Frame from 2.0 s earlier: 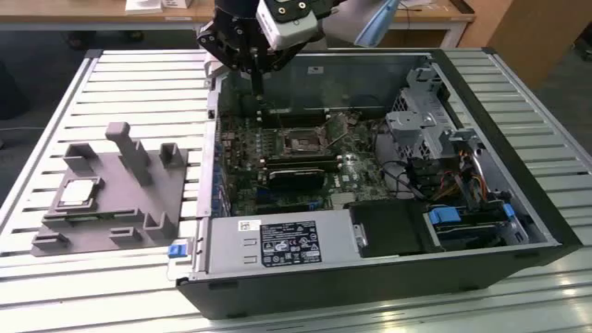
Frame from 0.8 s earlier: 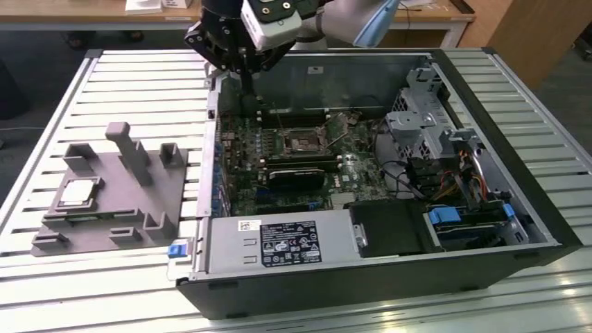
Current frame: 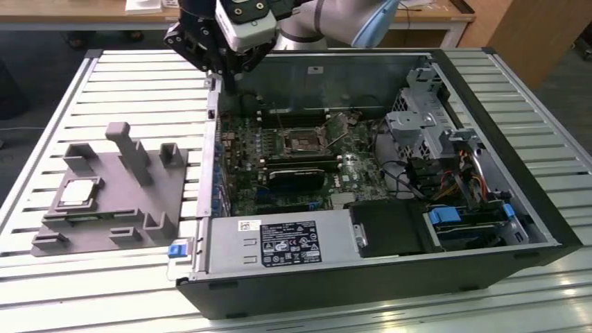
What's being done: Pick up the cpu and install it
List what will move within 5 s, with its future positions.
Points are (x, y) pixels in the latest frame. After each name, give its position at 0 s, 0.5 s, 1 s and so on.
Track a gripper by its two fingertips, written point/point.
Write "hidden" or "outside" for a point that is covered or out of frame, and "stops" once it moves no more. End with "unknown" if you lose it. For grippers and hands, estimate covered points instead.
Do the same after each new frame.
gripper: (234, 99)/(234, 99) (228, 100)/(228, 100) (224, 100)/(223, 100) (220, 100)/(219, 100) (215, 101)/(215, 101) (211, 101)/(211, 101) (207, 102)/(207, 102) (203, 102)/(202, 102) (199, 102)/(198, 102) (195, 103)/(194, 103) (190, 103)/(190, 103)

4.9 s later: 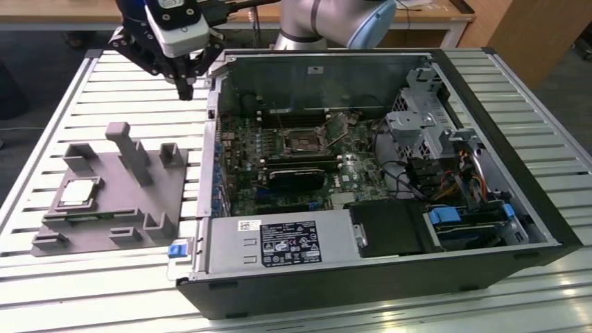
gripper: (191, 103)/(191, 103) (187, 104)/(187, 104) (182, 104)/(182, 104) (177, 105)/(176, 105) (171, 105)/(171, 105) (167, 105)/(166, 105) (162, 106)/(162, 106) (158, 106)/(158, 106) (154, 107)/(154, 107) (151, 107)/(150, 107) (146, 108)/(146, 108)

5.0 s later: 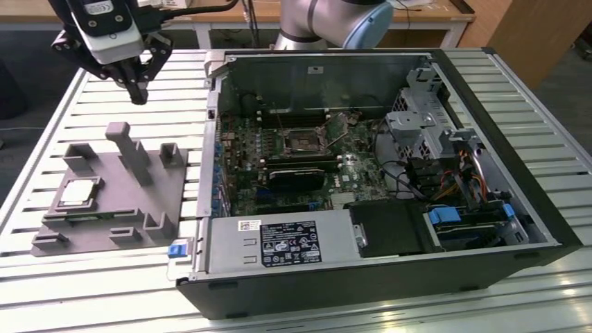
gripper: (146, 108)/(146, 108) (142, 108)/(142, 108) (138, 108)/(138, 108) (134, 109)/(134, 109) (130, 109)/(130, 109) (127, 110)/(126, 110) (123, 110)/(122, 110) (119, 110)/(119, 110) (116, 111)/(115, 111) (112, 111)/(112, 111) (109, 111)/(108, 111)

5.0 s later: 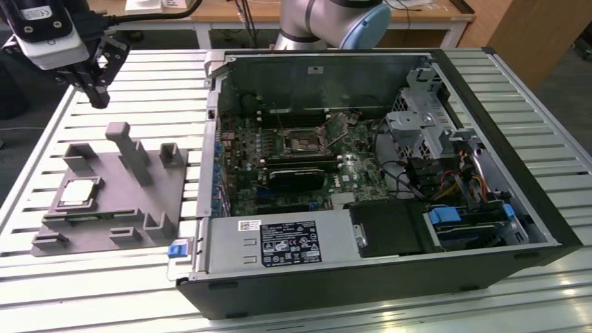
gripper: (109, 111)/(108, 111) (105, 112)/(104, 112) (101, 112)/(101, 112) (98, 112)/(97, 112) (95, 113)/(94, 113) (91, 113)/(90, 113) (87, 114)/(87, 114) (84, 114)/(83, 114) (80, 114)/(80, 114) (77, 115)/(76, 115) (72, 115)/(71, 115)

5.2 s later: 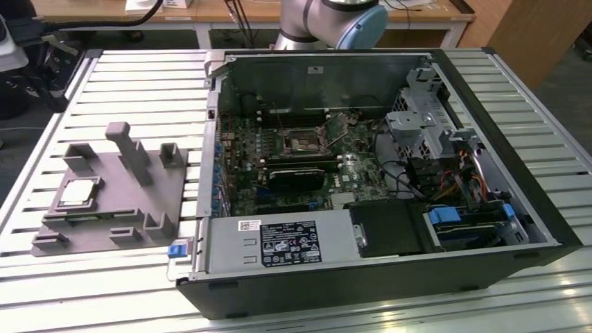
gripper: (69, 116)/(68, 116) (62, 116)/(61, 116) (53, 117)/(53, 117) (44, 118)/(44, 118) (37, 118)/(36, 118) (34, 120)/(33, 120) (35, 121)/(34, 121) (36, 123)/(36, 123) (38, 127)/(38, 127) (41, 132)/(40, 132) (42, 138)/(42, 138)

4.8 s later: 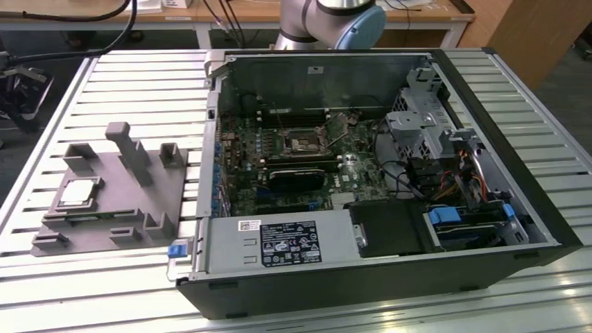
gripper: (42, 136)/(41, 136) (43, 140)/(43, 140) (45, 142)/(44, 142) (47, 145)/(46, 145) (52, 152)/(52, 152) (60, 157)/(49, 157) (69, 162)/(44, 161) (74, 165)/(38, 165) (80, 168)/(34, 168) (82, 170)/(36, 171) (83, 172)/(37, 174)

